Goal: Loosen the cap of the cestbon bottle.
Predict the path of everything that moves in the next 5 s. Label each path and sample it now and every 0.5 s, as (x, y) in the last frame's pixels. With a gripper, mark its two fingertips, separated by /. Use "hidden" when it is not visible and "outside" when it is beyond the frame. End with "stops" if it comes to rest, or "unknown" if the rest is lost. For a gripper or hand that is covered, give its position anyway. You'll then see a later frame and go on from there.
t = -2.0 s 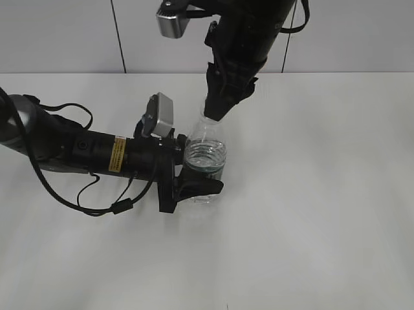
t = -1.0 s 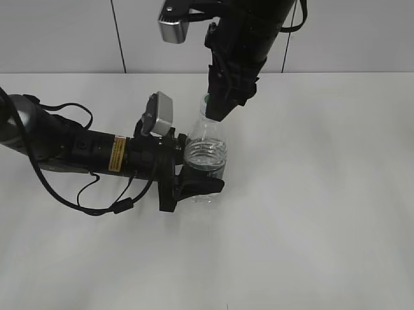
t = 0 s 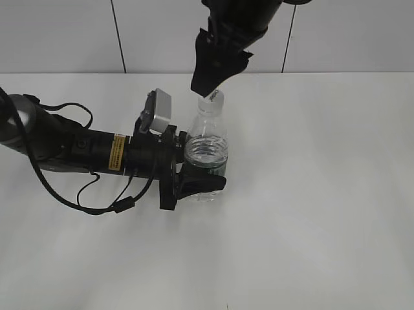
robot's right gripper: (200, 90)/(208, 68) (189, 70)/(214, 60) (203, 68)/(231, 60) (198, 85)/(229, 84) (196, 89)/(229, 94) (195, 95)/(227, 101) (189, 110)/(221, 116) (190, 110)/(222, 116) (194, 110)/(219, 115) (195, 112)/(216, 113) (198, 116)/(212, 109)

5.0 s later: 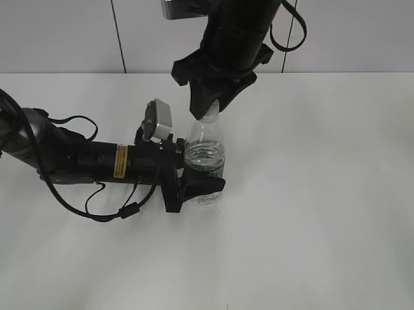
white and green bottle cap: (208, 108) (206, 110) (206, 110) (206, 110) (203, 104) (218, 90) (238, 74) (279, 89) (326, 115) (350, 154) (352, 164)
robot's right gripper: (197, 116)/(213, 109) (200, 119)/(208, 107) (202, 120)/(206, 106) (204, 120)/(205, 105) (202, 116)/(203, 102) (196, 104)/(198, 90) (221, 89)/(228, 76) (290, 66)/(302, 61) (325, 111)/(339, 109) (338, 160)/(354, 159) (346, 180)/(362, 180)

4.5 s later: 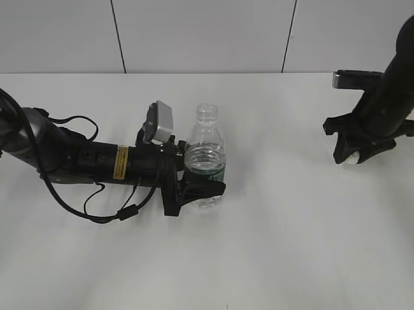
white and green bottle cap: (351, 156) (352, 165) (353, 173) (353, 176) stops
robot's left gripper: (221, 170)/(225, 187) (221, 169)/(225, 187) (221, 169)/(225, 187) (222, 169)/(226, 187) (222, 170)/(226, 188) (221, 168)/(226, 186) (220, 163)/(226, 180) (218, 164)/(227, 186) (222, 156)/(230, 178) (223, 123)/(233, 143) (222, 81)/(233, 97)
robot's right gripper: (340, 161)/(355, 160) (346, 180)/(361, 180) (344, 180)/(363, 180) (343, 163)/(370, 163) (353, 102)/(381, 103) (353, 102)/(381, 103) (353, 102)/(381, 103) (353, 102)/(381, 103) (353, 102)/(381, 103) (353, 101)/(381, 103) (353, 104)/(383, 107)

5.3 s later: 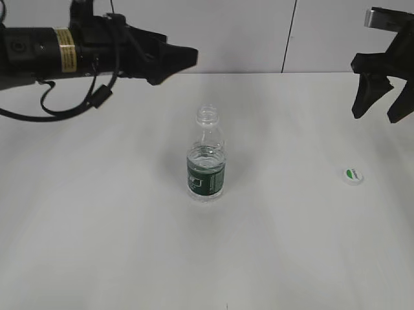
robot's left gripper: (174, 45)/(194, 56) (43, 54)/(77, 57) (29, 96)/(61, 98) (6, 123)/(41, 125) outside/(11, 149) outside outside outside stops
robot's right gripper: (359, 117)/(389, 119) (360, 89)/(390, 91) (358, 65)/(388, 69) (358, 63)/(389, 67) (387, 65)/outside outside outside outside stops

